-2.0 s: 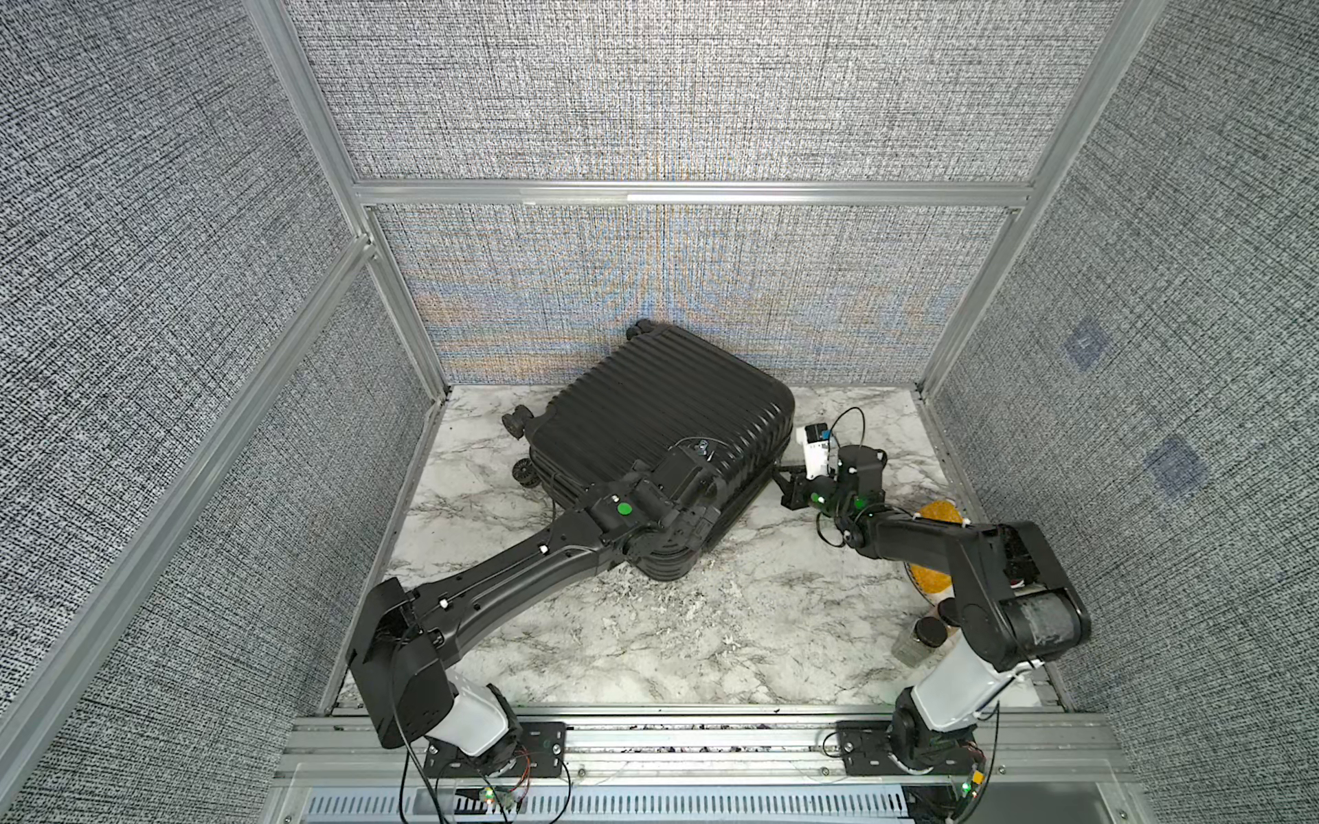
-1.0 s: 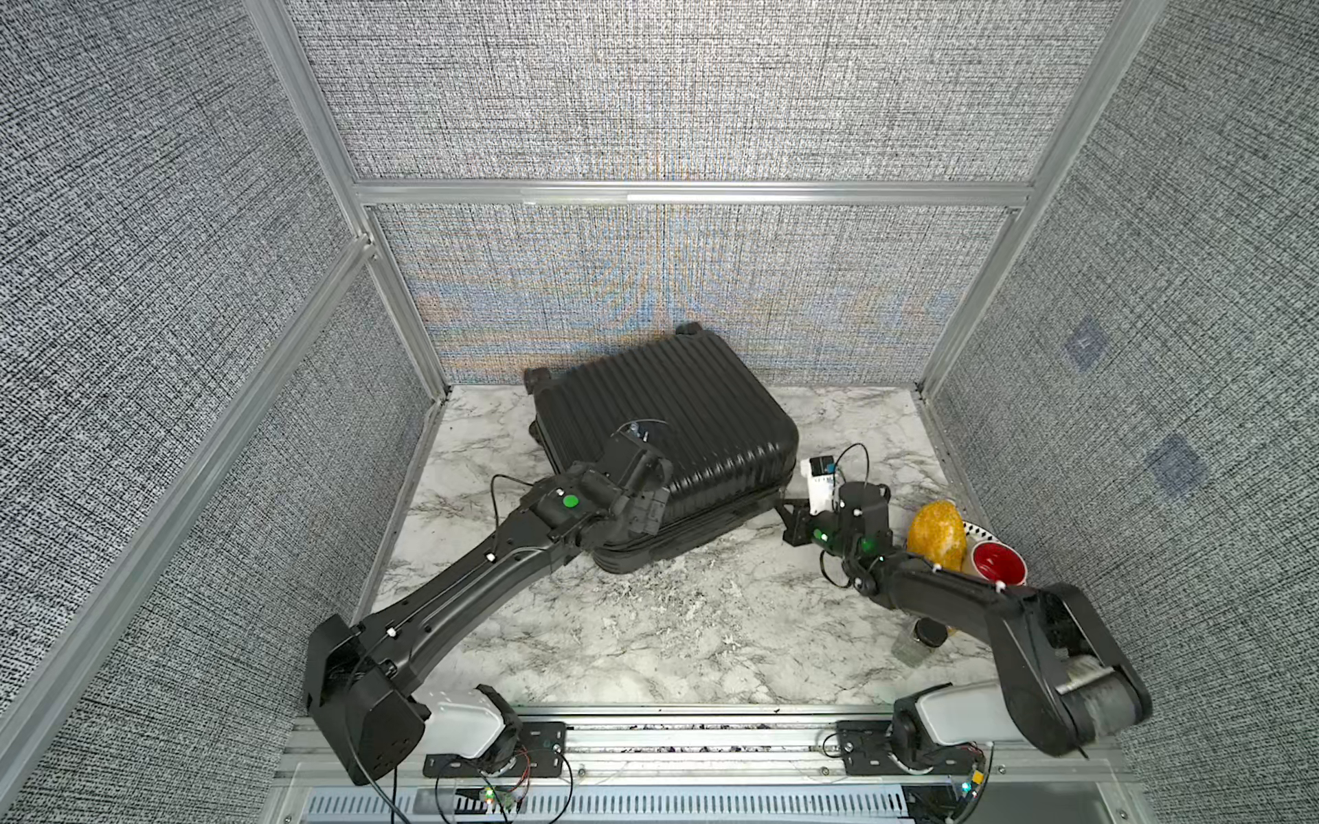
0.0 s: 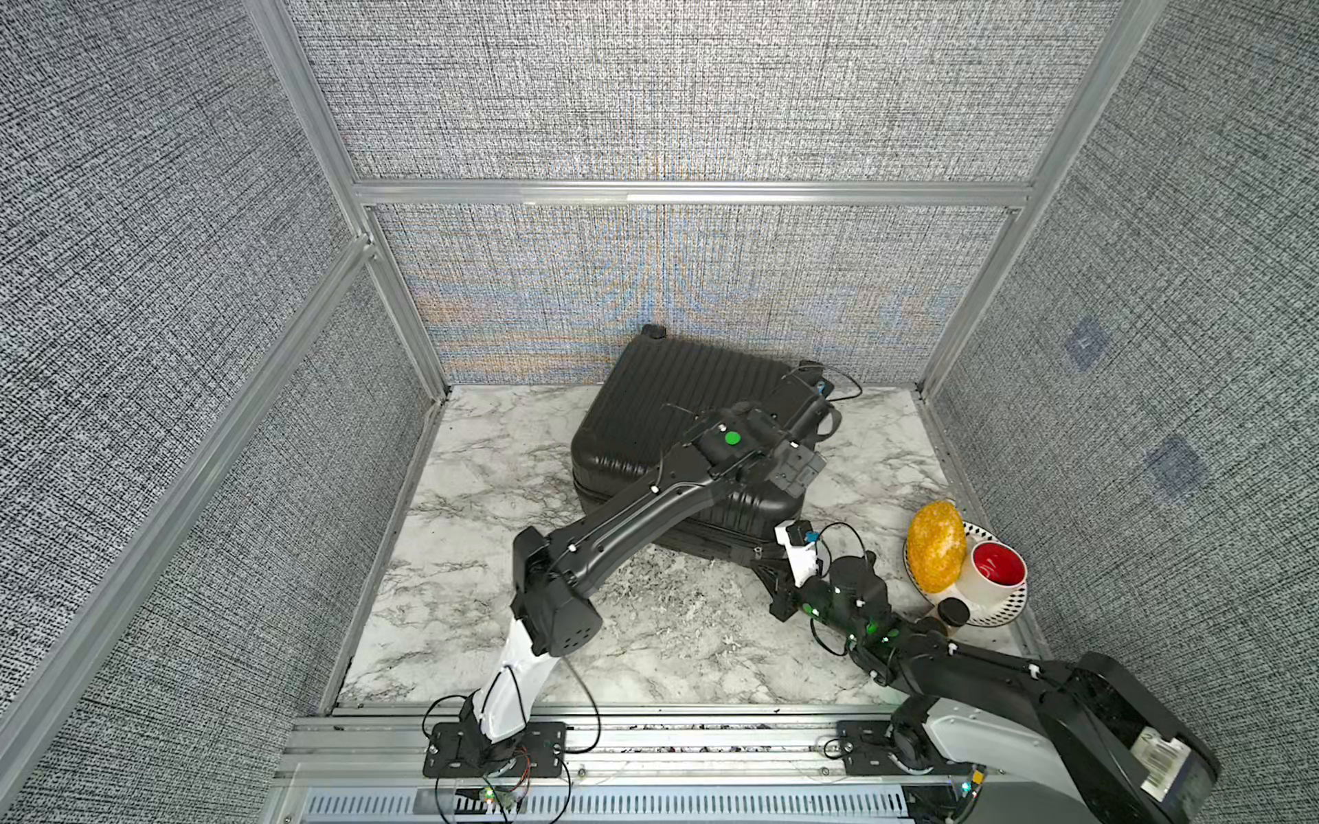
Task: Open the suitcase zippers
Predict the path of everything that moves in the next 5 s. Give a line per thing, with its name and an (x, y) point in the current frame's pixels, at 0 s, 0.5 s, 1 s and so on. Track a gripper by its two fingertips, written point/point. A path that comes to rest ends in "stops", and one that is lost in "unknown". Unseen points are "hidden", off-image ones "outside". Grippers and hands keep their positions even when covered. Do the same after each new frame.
black hard-shell suitcase: (699, 443) (696, 443) (694, 443) (691, 442) (683, 431) (670, 435) (662, 453) stops
robot's left gripper: (756, 423)/(805, 461) (769, 441)/(812, 481) (764, 446)/(806, 485) (753, 454)/(796, 491) (709, 485)/(750, 525) (674, 466)/(728, 500) (684, 455)/(736, 489) (715, 442)/(758, 480) (714, 448)/(756, 486) (715, 453)/(758, 489) (713, 460)/(756, 496)
robot's right gripper: (750, 564)/(751, 563) (749, 564)/(750, 563) (761, 562)/(762, 561) (781, 552)/(782, 552) (788, 511)/(789, 511) (746, 540)/(746, 539) (709, 573)/(710, 572) (710, 576)/(711, 575) (723, 574)/(724, 573) (745, 559)/(746, 558) (752, 541)/(753, 540)

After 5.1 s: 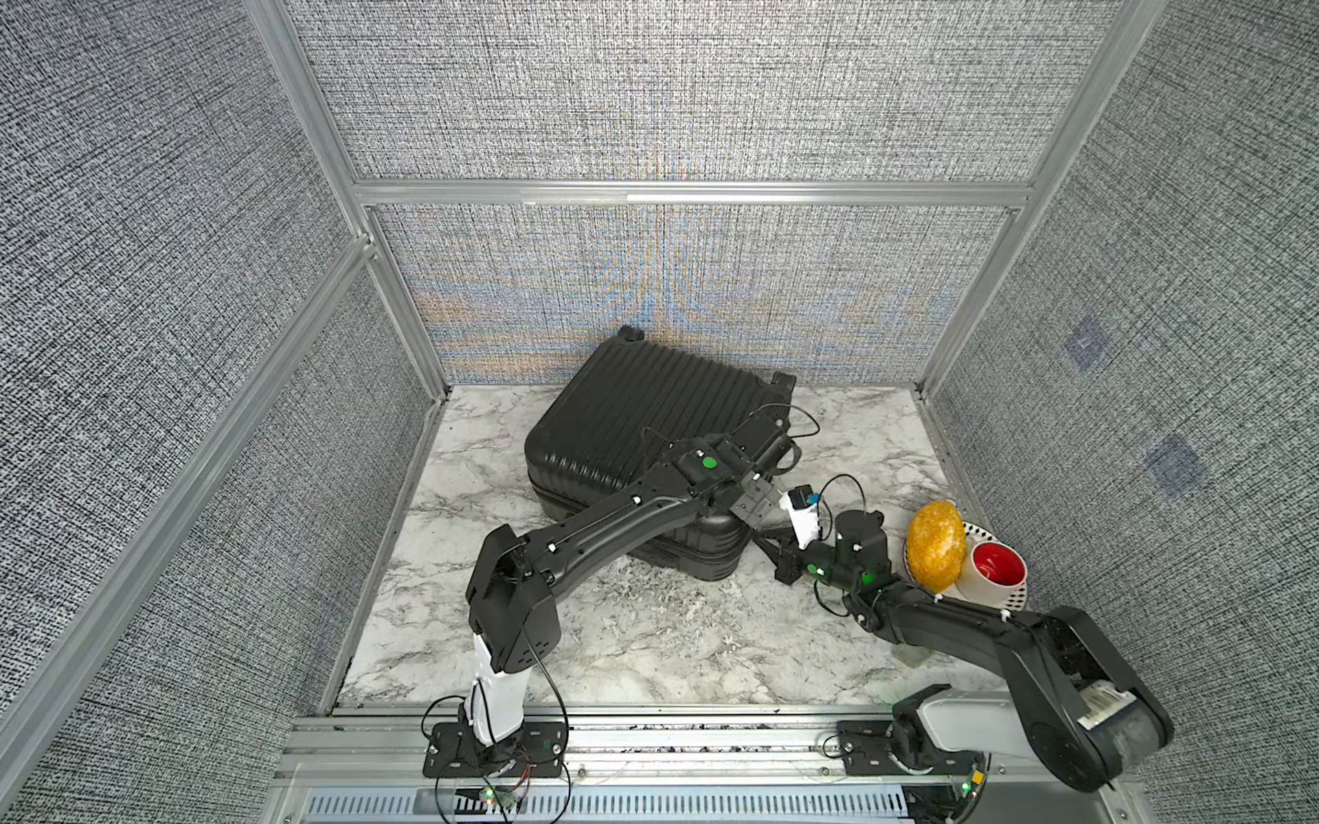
robot's left gripper: (712, 461)/(756, 496) (712, 462)/(756, 498) (710, 465)/(754, 501) (688, 469)/(734, 502) (611, 474)/(658, 504) (666, 458)/(716, 486) (725, 423)/(772, 453) (716, 435)/(761, 467) (716, 438)/(761, 469) stops
robot's right gripper: (753, 534)/(754, 534) (769, 493)/(770, 493) (785, 448)/(786, 448) (785, 453)/(786, 453) (750, 517)/(751, 517) (740, 536)/(741, 535) (740, 538)/(741, 537) (742, 539)/(742, 538) (757, 534)/(758, 534) (771, 519)/(772, 519) (772, 501)/(773, 501)

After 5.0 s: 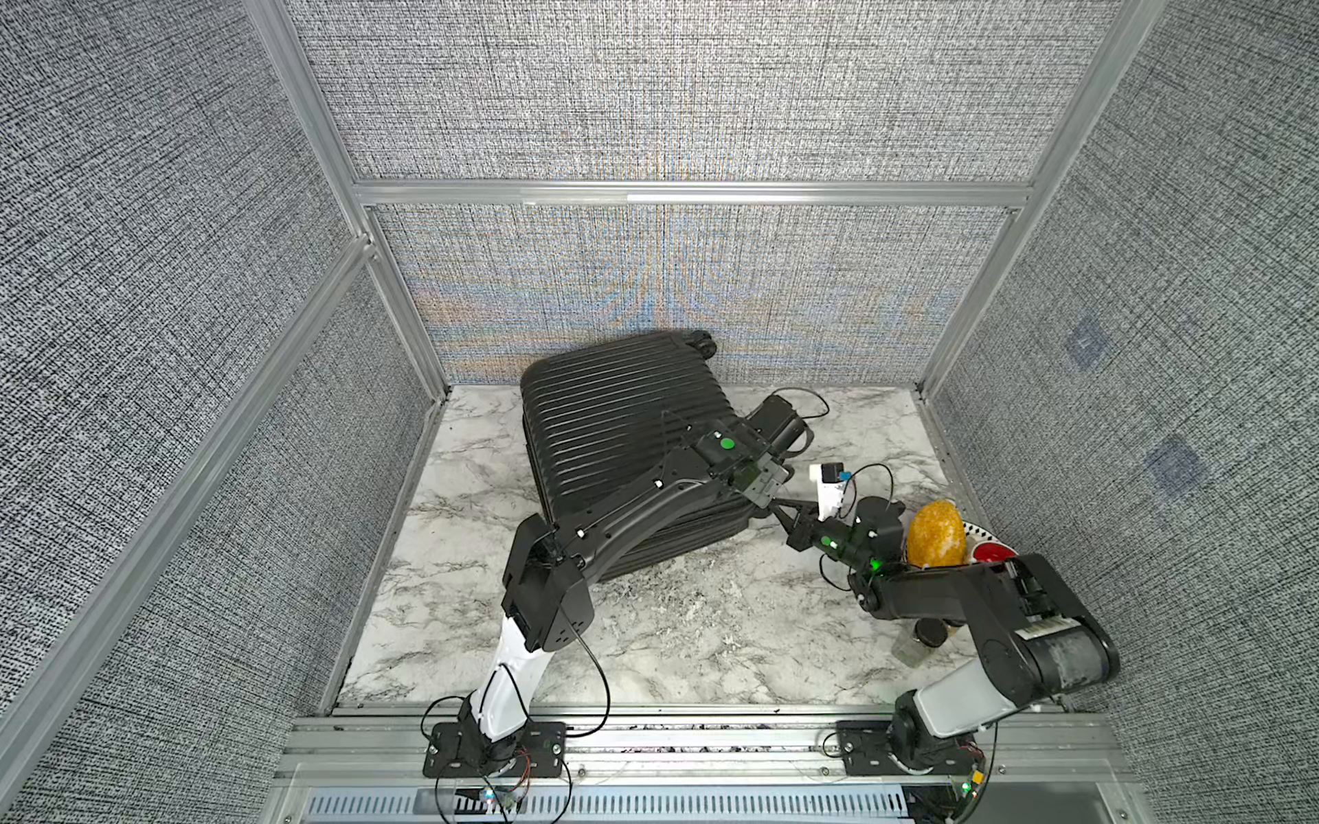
black hard-shell suitcase: (635, 451) (630, 453) (630, 460) (631, 462) (631, 463) (631, 463) (631, 463) (632, 463) (630, 465) (622, 467) (614, 470)
robot's left gripper: (715, 447)/(760, 479) (702, 453)/(746, 487) (755, 441)/(798, 475) (755, 458)/(789, 488) (756, 467)/(789, 494) (761, 482)/(785, 506) (756, 489)/(775, 516) (757, 494)/(773, 519) (756, 492)/(772, 517) (750, 479)/(766, 504) (750, 525)/(766, 550)
robot's right gripper: (772, 501)/(773, 501) (769, 492)/(770, 492) (754, 535)/(755, 535) (754, 545)/(754, 545) (753, 545)/(754, 545) (755, 544)/(756, 544) (757, 544)/(757, 544) (763, 537)/(764, 536) (757, 516)/(758, 516) (744, 500)/(744, 500) (751, 479)/(752, 479)

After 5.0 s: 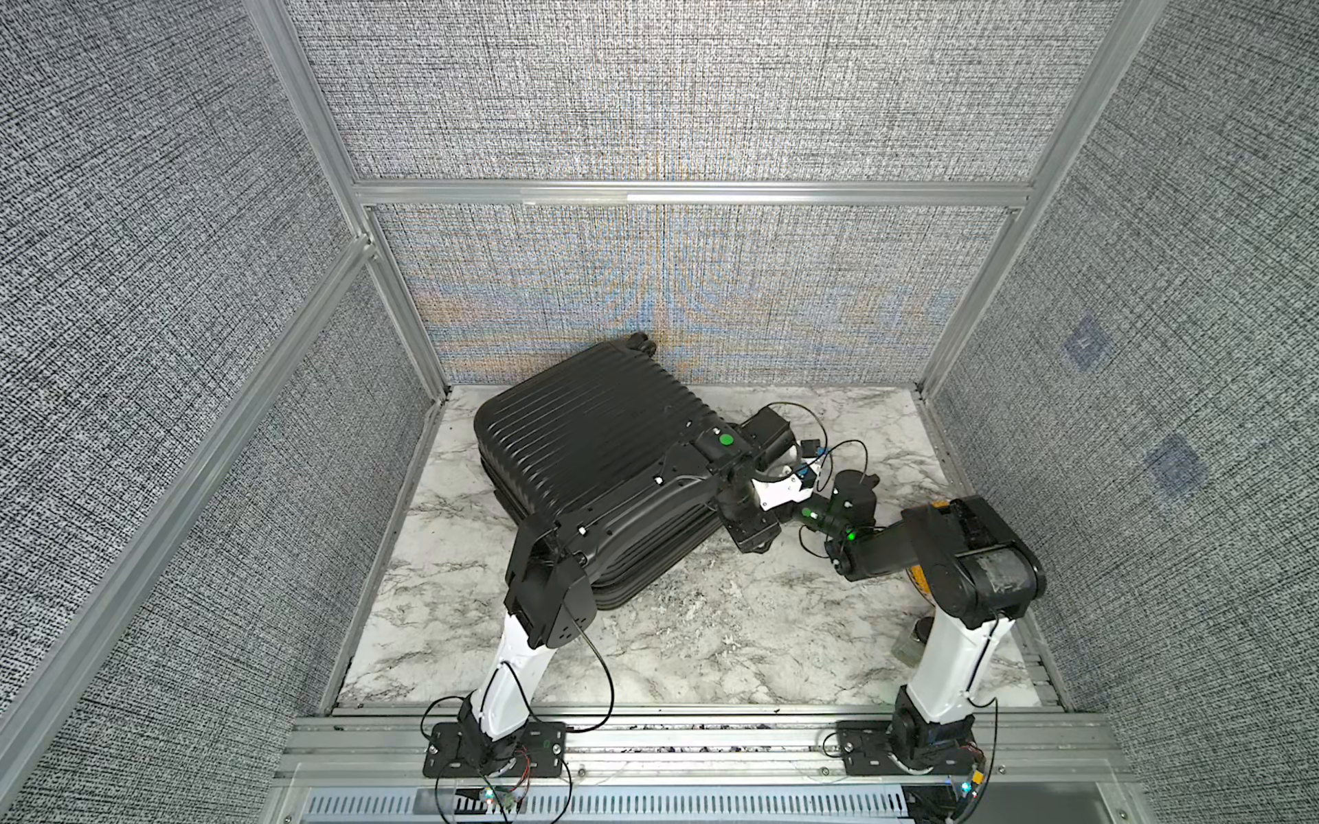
black hard-shell suitcase: (614, 470) (614, 470) (614, 470) (614, 470) (614, 466) (627, 460) (676, 449) (676, 449) (676, 449) (681, 449) (682, 440)
robot's left gripper: (750, 525)/(766, 550) (674, 438)/(718, 471) (484, 402)/(540, 388) (477, 380)/(519, 360) (503, 392)/(535, 371) (516, 412)/(551, 394) (566, 445)/(604, 434) (536, 481)/(563, 464) (534, 506)/(559, 489) (541, 495)/(566, 480) (522, 472)/(551, 457)
robot's right gripper: (751, 479)/(752, 479) (754, 473)/(763, 473) (758, 478)/(778, 480) (741, 529)/(762, 529) (718, 515)/(737, 516) (735, 468)/(754, 472) (788, 448)/(807, 455) (812, 507)/(818, 511) (796, 502)/(798, 504) (789, 495)/(790, 496) (791, 425)/(793, 426)

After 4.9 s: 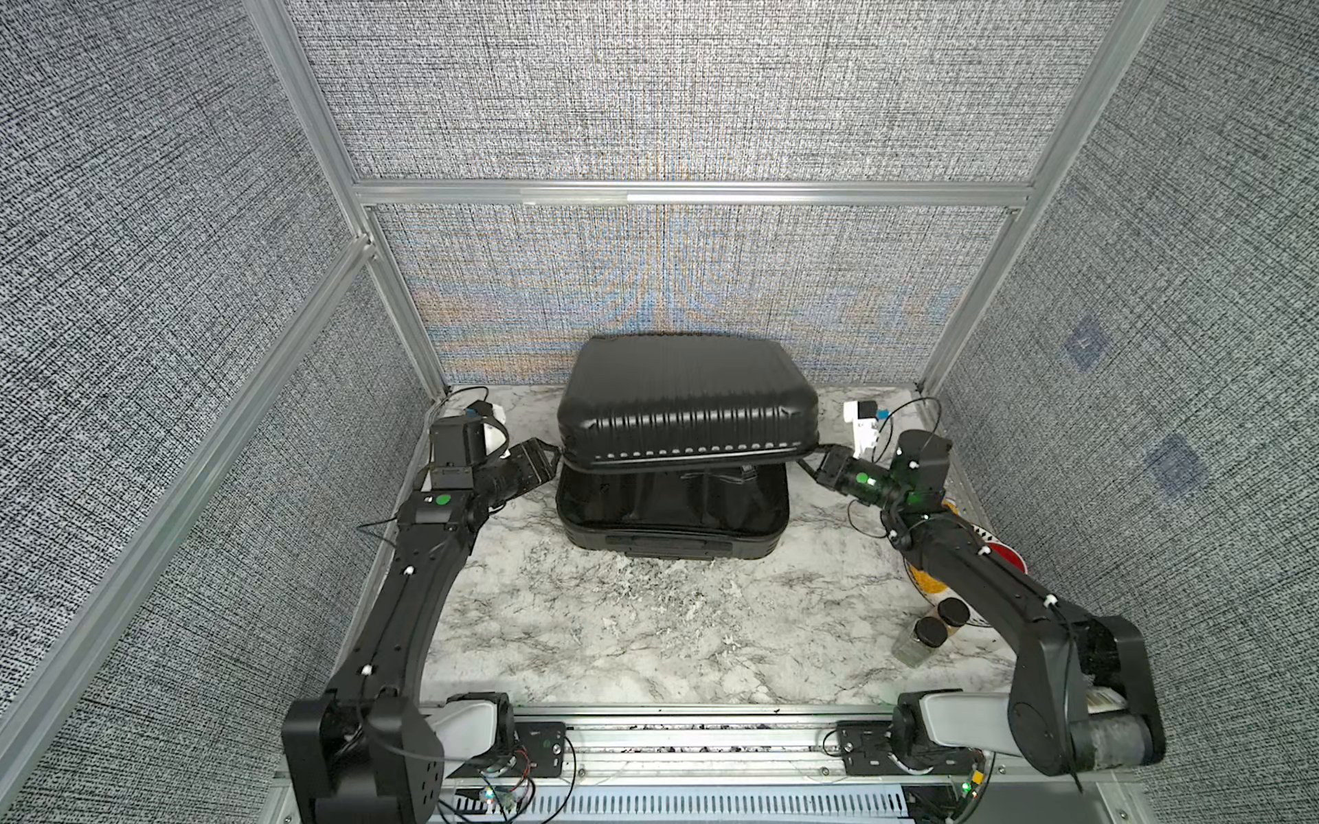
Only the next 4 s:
black hard-shell suitcase: (682, 443) (680, 426) (680, 406) (678, 383) stops
robot's left gripper: (532, 466)/(559, 452) (542, 439)/(567, 426) (557, 340)/(577, 329) (560, 295)/(577, 283) (563, 307)/(580, 294) (550, 344)/(574, 332) (460, 479)/(513, 456) (474, 521)/(526, 513) (496, 494)/(546, 493)
robot's right gripper: (789, 448)/(790, 449) (791, 371)/(792, 372) (792, 346)/(794, 348) (775, 429)/(795, 438) (774, 460)/(782, 462) (785, 465)/(797, 468) (820, 463)/(868, 472) (847, 505)/(900, 511) (842, 497)/(894, 498)

